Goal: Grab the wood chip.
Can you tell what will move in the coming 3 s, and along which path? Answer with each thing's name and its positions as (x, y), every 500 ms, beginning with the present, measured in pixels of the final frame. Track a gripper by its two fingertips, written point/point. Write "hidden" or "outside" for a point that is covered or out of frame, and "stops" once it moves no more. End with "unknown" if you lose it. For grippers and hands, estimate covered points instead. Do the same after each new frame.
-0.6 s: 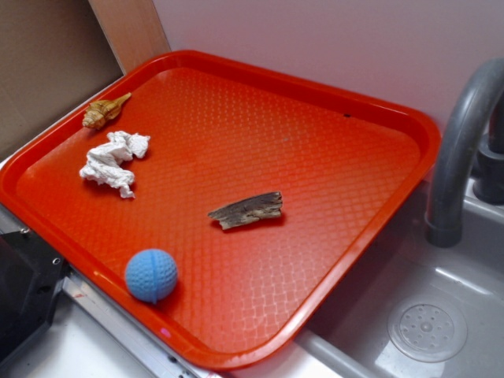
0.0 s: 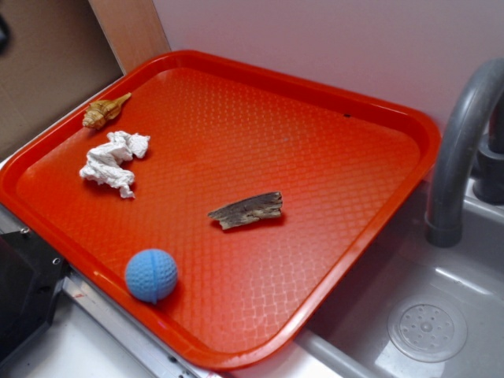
wood chip: (247, 210) (247, 210) (247, 210) (247, 210) (247, 210) (245, 211) (220, 212)
robot's right gripper: outside/(15, 40) (152, 61)/(160, 93) (234, 139)/(242, 180) (266, 183)/(271, 229) (283, 214)/(285, 261) (285, 224)/(287, 252) (261, 201)/(269, 228)

